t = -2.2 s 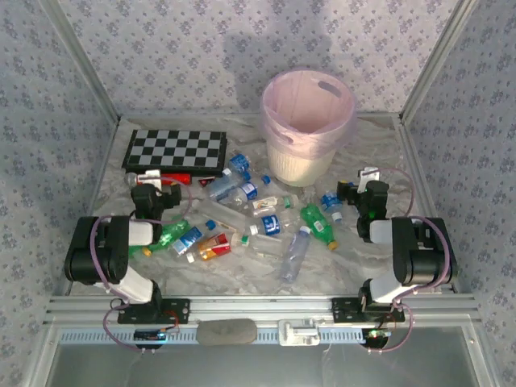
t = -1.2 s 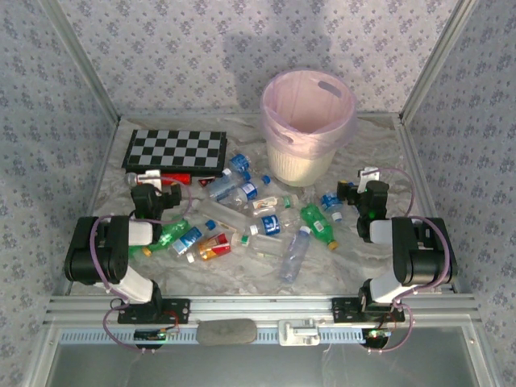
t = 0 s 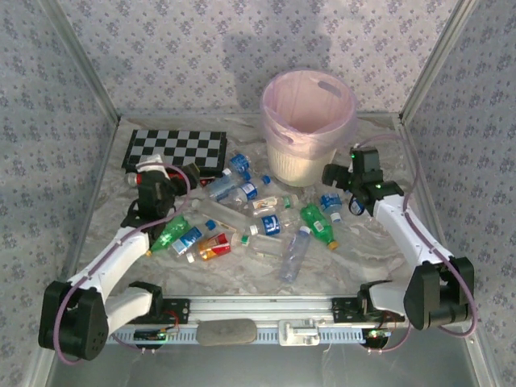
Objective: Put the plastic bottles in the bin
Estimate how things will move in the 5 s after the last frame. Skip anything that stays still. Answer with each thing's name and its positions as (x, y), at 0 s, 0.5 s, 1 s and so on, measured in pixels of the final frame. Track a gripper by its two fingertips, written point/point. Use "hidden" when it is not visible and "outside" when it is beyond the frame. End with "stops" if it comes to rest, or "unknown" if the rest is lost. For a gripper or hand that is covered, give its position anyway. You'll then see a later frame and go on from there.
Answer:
clear bottle with blue label and white cap: (331, 203) (331, 203) (331, 203) (330, 202) (343, 194) (372, 154) (362, 110) (328, 92) (302, 98) hidden hidden
robot's left gripper: (165, 176)/(190, 166) (189, 182)/(212, 171) (185, 184)/(207, 172) (184, 185)/(207, 172) (183, 185)/(205, 172) (183, 186)/(206, 173) (182, 189)/(205, 176) (175, 193)/(198, 180) (168, 196)/(191, 182) stops
robot's right gripper: (330, 172)/(358, 178) (319, 195)/(344, 194) (318, 197)/(339, 196) (321, 197)/(336, 196) (335, 185)/(351, 187) (366, 152)/(382, 158) (364, 95)/(381, 100) (306, 83)/(322, 83) (292, 97)/(306, 97) (286, 119)/(300, 118) (284, 119)/(303, 117)

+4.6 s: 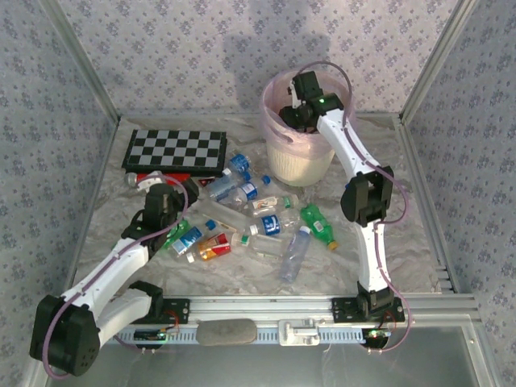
clear bottle with blue label and white cap: (239, 162) (239, 162) (239, 162) (239, 162) (239, 162) (239, 162) (239, 162) (239, 162) (239, 162) (241, 160) (245, 133)
robot's left gripper: (165, 198)/(189, 183) (164, 197)/(187, 183) (169, 197)/(192, 183) (182, 182)/(206, 171) (194, 160)/(222, 157) (218, 147)/(242, 153) (233, 152)/(253, 159) (236, 158)/(254, 165) (236, 159)/(253, 166) (238, 160)/(250, 165) (230, 146)/(243, 151)
robot's right gripper: (286, 121)/(300, 119) (283, 118)/(305, 115) (288, 97)/(318, 94) (305, 143)/(335, 141) (308, 185)/(335, 188) (315, 187)/(340, 192) (324, 183)/(348, 192) (326, 182)/(350, 191) (327, 182)/(350, 191) stops

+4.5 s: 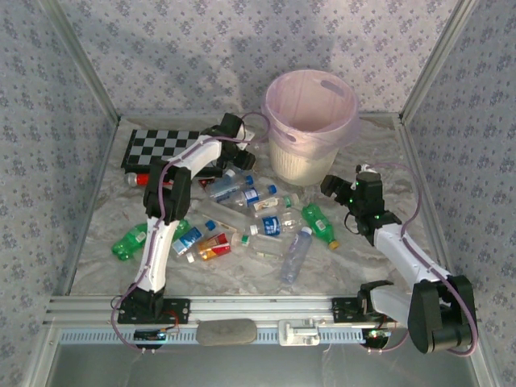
clear bottle with blue label and white cap: (241, 160) (245, 133) (248, 105) (252, 77) (292, 82) hidden (314, 128) stops
robot's left gripper: (238, 160)/(250, 165) (230, 146)/(243, 150) (222, 106)/(237, 108) (248, 76)/(263, 79) (292, 74)/(305, 78) (302, 94)/(320, 102) (300, 93)/(322, 102) (278, 76)/(305, 87) (215, 126)/(243, 133) (137, 198)/(164, 182) (124, 247)/(136, 217)
robot's right gripper: (328, 180)/(351, 190) (331, 181)/(354, 192) (336, 181)/(357, 195) (332, 181)/(353, 195) (330, 178)/(352, 190) (327, 179)/(349, 190) (325, 180)/(347, 190) (319, 178)/(342, 186) (315, 178)/(339, 185) (308, 177)/(331, 184) (305, 179)/(329, 184)

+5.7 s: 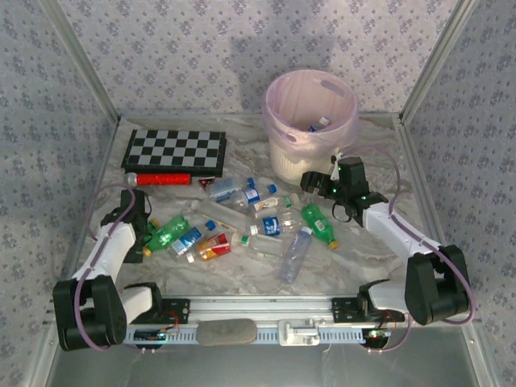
green bottle with yellow cap: (134, 239) (136, 240) (138, 241) (129, 219) (127, 169) (202, 104) (265, 82) (304, 86) (308, 109) hidden hidden
robot's left gripper: (133, 255)/(135, 226) (134, 251)/(136, 225) (134, 250)/(135, 233) (122, 230)/(124, 211) (117, 179)/(125, 162) (196, 106)/(212, 100) (268, 61)/(285, 64) (302, 83)/(316, 88) (305, 94)/(322, 102) (304, 90)/(325, 100) (285, 95)/(308, 107)
robot's right gripper: (305, 179)/(329, 184) (306, 179)/(330, 185) (306, 180)/(331, 186) (306, 180)/(331, 186) (305, 180)/(330, 186) (306, 181)/(331, 186) (309, 186)/(334, 192) (316, 184)/(341, 190) (320, 184)/(345, 191) (329, 183)/(354, 192) (347, 180)/(373, 192)

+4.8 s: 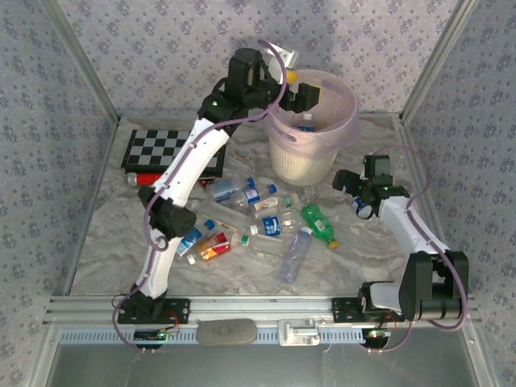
clear bottle with blue label and blue cap: (362, 205) (362, 205) (362, 205) (362, 204) (359, 199) (367, 164) (350, 94) (310, 98) hidden hidden hidden
robot's left gripper: (297, 78)/(319, 90) (247, 121)/(272, 130) (191, 171)/(216, 164) (192, 183)/(216, 175) (192, 182)/(216, 174) (181, 176)/(205, 166) (158, 189)/(179, 175) (154, 199)/(176, 185) (153, 200)/(175, 185) (162, 196)/(185, 185) (197, 180)/(222, 176)
robot's right gripper: (340, 180)/(366, 191) (351, 181)/(376, 193) (342, 196)/(366, 208) (336, 203)/(359, 212) (342, 202)/(355, 207) (356, 167)/(369, 172) (338, 99)/(351, 102) (294, 97)/(306, 98) (286, 102)/(312, 103) (294, 105)/(324, 105) (304, 151)/(333, 148)

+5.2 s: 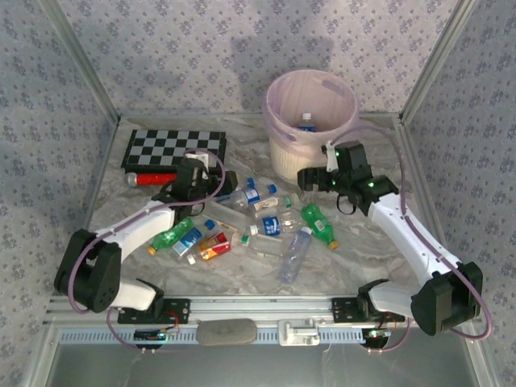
green bottle with yellow cap: (319, 225) (319, 225) (320, 225) (321, 224) (324, 217) (339, 170) (328, 110) (316, 101) (305, 106) (303, 122) hidden
robot's left gripper: (207, 179)/(232, 176) (220, 175)/(245, 172) (220, 176)/(245, 173) (219, 176)/(244, 173) (215, 176)/(240, 172) (183, 180)/(207, 170) (164, 192)/(187, 179) (157, 200)/(181, 187) (155, 202)/(179, 188) (155, 203)/(179, 190) (154, 208)/(181, 196)
robot's right gripper: (302, 176)/(330, 173) (304, 206)/(331, 205) (307, 220)/(330, 219) (310, 223)/(326, 223) (313, 215)/(329, 215) (327, 167)/(343, 169) (318, 97)/(335, 98) (296, 94)/(311, 94) (292, 103)/(308, 103) (285, 97)/(313, 98) (292, 113)/(321, 113)

